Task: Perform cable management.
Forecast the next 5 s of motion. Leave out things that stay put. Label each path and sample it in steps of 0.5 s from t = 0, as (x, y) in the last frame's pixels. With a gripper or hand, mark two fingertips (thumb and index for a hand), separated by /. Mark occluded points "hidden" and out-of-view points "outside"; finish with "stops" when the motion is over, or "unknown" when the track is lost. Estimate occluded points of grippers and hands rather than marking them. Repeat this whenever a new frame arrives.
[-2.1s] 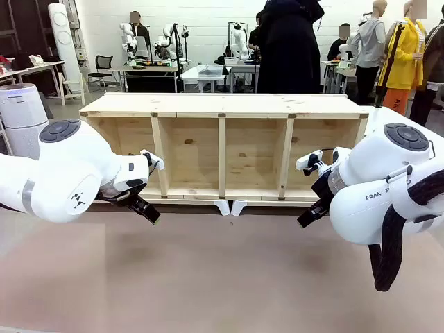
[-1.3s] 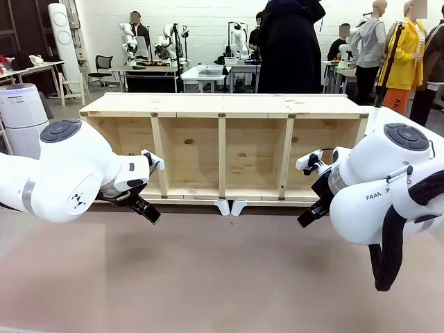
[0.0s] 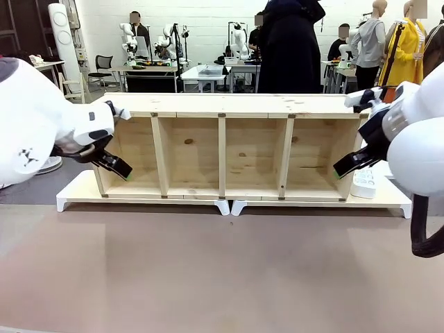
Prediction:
robot's left gripper: (131, 178)/(104, 164) (112, 155)/(81, 142) (103, 154)/(70, 142) stops
robot's right gripper: (369, 164)/(338, 174) (392, 151)/(357, 161) (393, 153)/(356, 164) stops

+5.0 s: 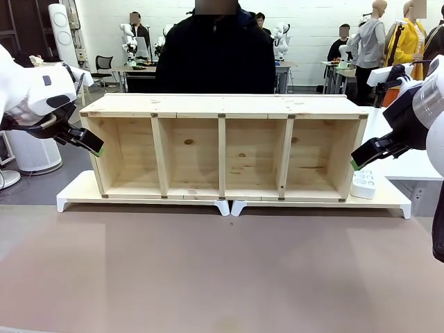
black power cable with plug: hidden hidden hidden (180, 207) (180, 217) (179, 230) (174, 235) stops
robot's right gripper: (392, 155)/(356, 166) (392, 155)/(356, 166) (392, 155)/(356, 166) (392, 155)/(356, 166) (392, 155)/(356, 166) (392, 155)/(356, 166) (392, 155)/(356, 166) (392, 155)/(356, 166) (392, 155)/(356, 166) (350, 146)/(318, 161) (290, 143)/(264, 161)

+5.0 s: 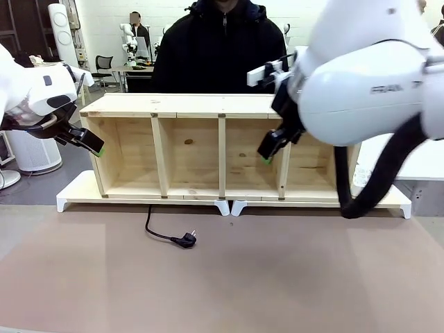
robot's right gripper: (290, 143)/(264, 161) (239, 156)/(218, 177) (212, 179)/(194, 200) (185, 198)/(168, 218) (184, 211)/(167, 233) (183, 221)/(166, 242) (184, 225)/(169, 247) (184, 225)/(169, 246) (184, 227)/(170, 249) (187, 230)/(174, 252) (185, 230)/(174, 253)

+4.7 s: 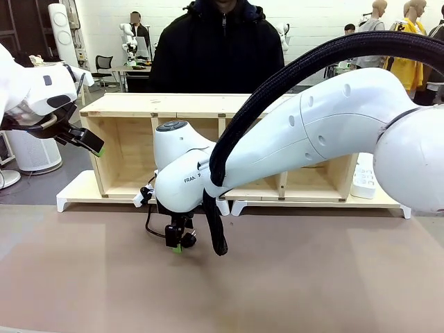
black power cable with plug: (171, 236) (171, 236) (171, 236) (171, 235) (170, 232) (170, 232) (170, 232) (172, 232) (179, 233) (194, 236) (222, 246)
robot's right gripper: (187, 230)/(175, 252) (184, 228)/(173, 250) (183, 231)/(174, 249) (178, 238)/(175, 246) (175, 240)/(174, 241) (175, 239)/(174, 243) (175, 239)/(174, 243) (175, 239)/(174, 243) (178, 238)/(177, 242) (203, 246)/(200, 250) (234, 258)/(230, 262)

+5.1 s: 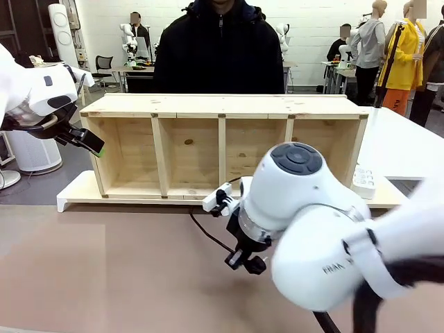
black power cable with plug: (228, 248) (230, 250) (238, 243) (255, 223) (280, 202) (311, 183) (336, 172) (335, 169) (330, 177) (326, 176) (326, 175)
robot's right gripper: (239, 260)/(235, 265) (243, 263)/(239, 267) (249, 260)/(245, 264) (275, 238)/(271, 241) (312, 209)/(307, 211) (370, 182)/(364, 182) (419, 165)/(413, 165) (415, 160)/(410, 160) (410, 169)/(404, 169) (404, 162)/(398, 162) (404, 165)/(399, 164)

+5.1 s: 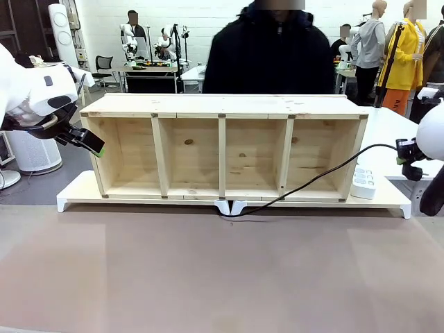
black power cable with plug: (326, 175) (335, 166) (332, 171) (330, 174) (330, 174) (329, 179) (329, 181) (329, 182) (330, 182) (330, 184) (335, 198)
human hand: outside outside outside outside outside (365, 130)/(364, 139) (365, 131)/(365, 142) (365, 134)/(366, 146) (365, 137)/(367, 150) (363, 146)/(370, 152) (375, 149)/(387, 156)
robot's right gripper: (406, 162)/(400, 162) (413, 148)/(407, 147) (399, 137)/(393, 137) (389, 135)/(384, 134) (389, 135)/(384, 135) (389, 135)/(384, 135) (388, 135)/(384, 135) (394, 135)/(378, 135) (400, 134)/(373, 134) stops

